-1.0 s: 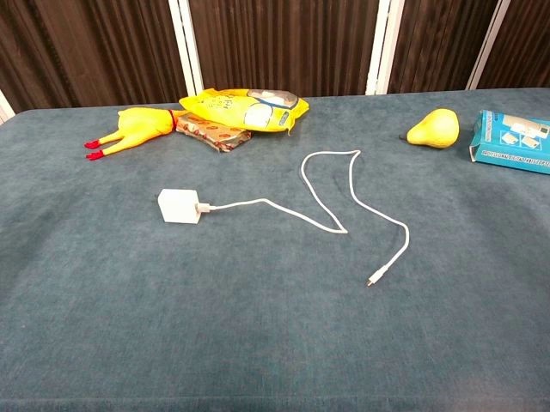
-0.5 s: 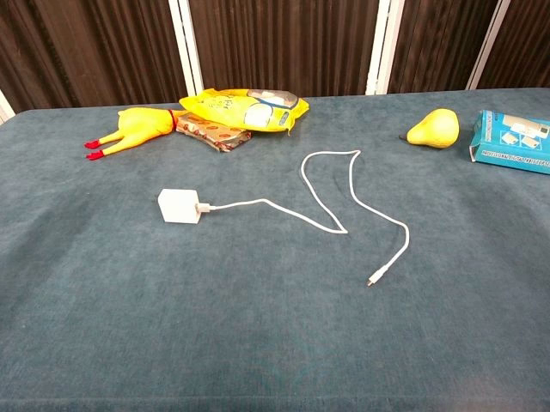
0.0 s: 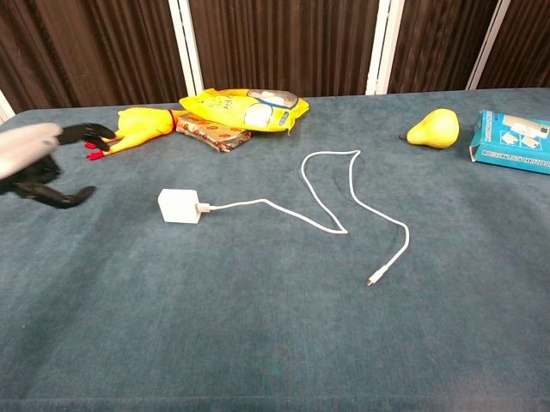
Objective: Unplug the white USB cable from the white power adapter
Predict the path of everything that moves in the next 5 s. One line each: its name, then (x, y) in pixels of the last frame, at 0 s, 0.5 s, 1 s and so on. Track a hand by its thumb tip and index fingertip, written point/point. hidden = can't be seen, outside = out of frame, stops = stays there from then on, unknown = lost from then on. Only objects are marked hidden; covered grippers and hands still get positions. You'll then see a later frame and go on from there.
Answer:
white power adapter: (179, 206) (179, 206) (179, 206) (181, 202) (189, 191) (199, 176) (207, 169) (211, 164) (211, 162) (209, 161) (208, 159)
white USB cable: (330, 207) (330, 207) (330, 207) (331, 205) (334, 201) (339, 196) (342, 194) stops
left hand: (94, 189)/(108, 149) (158, 211)/(171, 174) (173, 216)/(185, 187) (186, 213)/(193, 187) (197, 201)/(200, 173) (208, 186)/(209, 156) (216, 180)/(217, 148) (220, 175)/(222, 143) (220, 174)/(222, 141) (217, 172)/(219, 138) (217, 171)/(219, 136)
right hand: outside outside outside outside outside (429, 160)/(399, 87) (310, 159)/(300, 127) (265, 165)/(263, 145) (249, 164)/(250, 149) (238, 162)/(240, 148) (233, 159)/(236, 146)

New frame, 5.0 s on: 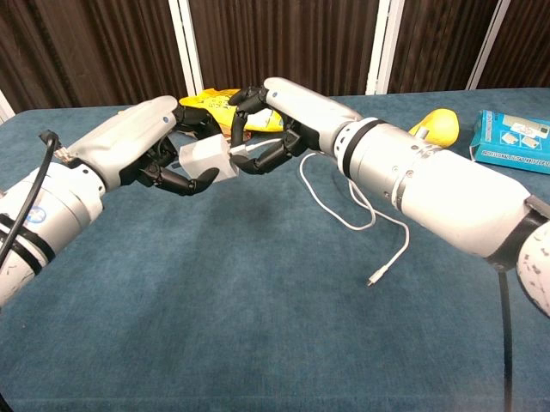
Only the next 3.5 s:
white power adapter: (208, 159) (206, 154) (196, 145) (146, 165) (117, 204) (123, 217) (133, 209) (133, 209)
white USB cable: (341, 191) (340, 187) (345, 186) (365, 194) (373, 204) (371, 209) stops
left hand: (217, 171)/(219, 136) (216, 165)/(217, 130) (205, 156)/(206, 122) (154, 175)/(156, 144) (123, 214)/(128, 186) (102, 209)/(114, 175) (75, 175)/(93, 129) outside
right hand: (233, 159)/(236, 146) (229, 152)/(234, 139) (244, 140)/(249, 128) (312, 145)/(317, 134) (361, 175)/(356, 161) (397, 194)/(378, 137) (434, 193)/(404, 118) outside

